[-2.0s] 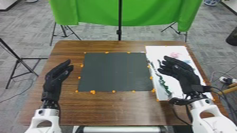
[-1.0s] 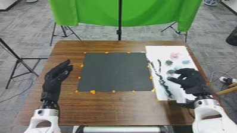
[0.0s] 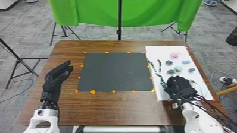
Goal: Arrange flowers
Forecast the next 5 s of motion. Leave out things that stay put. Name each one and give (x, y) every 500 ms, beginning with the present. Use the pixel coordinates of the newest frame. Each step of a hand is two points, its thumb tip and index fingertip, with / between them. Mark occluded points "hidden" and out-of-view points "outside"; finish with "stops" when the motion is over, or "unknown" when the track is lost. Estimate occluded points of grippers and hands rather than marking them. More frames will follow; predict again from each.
leafy green sprig: (165, 86) (147, 81) (121, 79) (104, 81) (99, 83) (98, 83) stops
thin twig with yellow buds: (195, 88) (195, 88) (195, 88) (195, 88) (195, 88) (195, 88) (195, 88) (195, 88) (195, 88) (195, 85) (195, 82)
left robot hand: (68, 72)/(73, 67) (68, 73)/(73, 68) (65, 76)/(70, 72) (64, 78)/(69, 74) (61, 76)/(65, 72) (52, 76)/(56, 73) (55, 77)/(59, 74) (56, 78)/(60, 75) (56, 77)/(60, 74) (57, 78)/(61, 75) (57, 78)/(62, 75)
right robot hand: (165, 90)/(167, 85) (146, 79)/(150, 76) (120, 74)/(124, 70) (102, 75)/(106, 70) (96, 75)/(104, 71) (101, 85)/(109, 79) (95, 87)/(102, 80) (123, 79)/(130, 72) (173, 65)/(181, 59) (186, 75)/(193, 71) (200, 85)/(205, 83)

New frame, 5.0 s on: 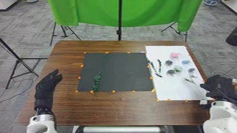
thin twig with yellow buds: (195, 82) (145, 67) (116, 79) (113, 81) (110, 84) stops
left robot hand: (57, 78)/(62, 75) (60, 78)/(64, 75) (61, 78)/(67, 75) (63, 79)/(68, 76) (64, 79)/(69, 76) stops
right robot hand: (200, 85)/(205, 83) (150, 71)/(154, 69) (121, 82)/(125, 78) (120, 81)/(125, 79) (119, 81)/(125, 80) (113, 87)/(121, 84) (113, 86)/(120, 84) (114, 85)/(121, 81) (112, 86)/(120, 82) (129, 76)/(137, 72) (152, 66)/(162, 63)

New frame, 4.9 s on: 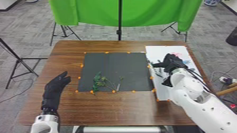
forked dark green sprig: (155, 68) (151, 68) (147, 69) (143, 69) (132, 78) (128, 82) stops
blue-gray flower head: hidden hidden hidden hidden (171, 72) (171, 72) (171, 72) (171, 72) hidden hidden (162, 72)
left robot hand: (65, 80)/(70, 77) (66, 80)/(71, 77) (66, 80)/(71, 77) (66, 81)/(71, 77) (69, 80)/(74, 77) (70, 80)/(75, 77) (71, 81)/(76, 77) (71, 81)/(76, 78) (71, 81)/(76, 78) (71, 81)/(76, 78) (68, 80)/(73, 76)
right robot hand: (152, 65)/(163, 63) (149, 67)/(157, 64) (146, 69)/(151, 66) (143, 71)/(145, 68) (136, 77)/(141, 74) (127, 79)/(132, 76) (126, 77)/(131, 74) (128, 77)/(134, 74) (147, 62)/(151, 58) (166, 73)/(170, 66) (169, 75)/(172, 69)

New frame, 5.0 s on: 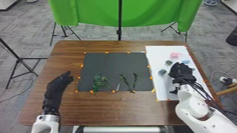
blue-gray flower head: (162, 72) hidden hidden hidden (160, 74) (109, 60) hidden (88, 81) stops
left robot hand: (68, 80)/(73, 76) (62, 79)/(67, 76) (62, 79)/(67, 76) (63, 80)/(67, 77) (58, 78)/(62, 75) (47, 77)/(51, 74) (56, 76)/(60, 72) (57, 75)/(61, 72) (57, 77)/(61, 73) (57, 78)/(61, 75) (57, 79)/(62, 76)
right robot hand: (169, 75)/(172, 69) (157, 69)/(160, 61) (158, 73)/(162, 65) (159, 76)/(163, 69) (158, 75)/(159, 70) (110, 63)/(108, 57) (80, 76)/(77, 71) (85, 79)/(83, 72) (104, 59)/(105, 50) (154, 59)/(158, 52) (178, 69)/(183, 64)

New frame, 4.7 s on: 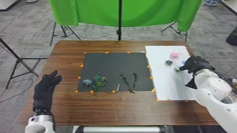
pale blue-white flower head: (178, 69) (176, 68) (174, 68) (168, 56) (142, 44) (98, 57) (95, 65) (95, 66) (98, 67) stops
right robot hand: (180, 69)/(185, 64) (177, 70)/(181, 65) (175, 71)/(178, 65) (169, 60)/(171, 54) (145, 48)/(146, 42) (100, 59)/(99, 53) (98, 68)/(96, 61) (98, 68)/(96, 62) (101, 70)/(99, 63) (109, 57)/(109, 46) (133, 41)/(136, 27)

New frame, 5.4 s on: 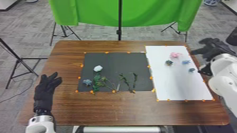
small blue-gray flower head: (191, 70) (191, 70) hidden hidden (112, 62) (104, 75) (102, 79) (101, 80) stops
right robot hand: (191, 53)/(199, 42) (188, 67)/(196, 61) (176, 62)/(182, 57) (164, 58)/(167, 54) (116, 61)/(117, 56) (103, 74)/(104, 69) (100, 77)/(101, 72) (99, 78)/(100, 72) (101, 74)/(103, 67) (120, 51)/(125, 43) (153, 52)/(160, 45)

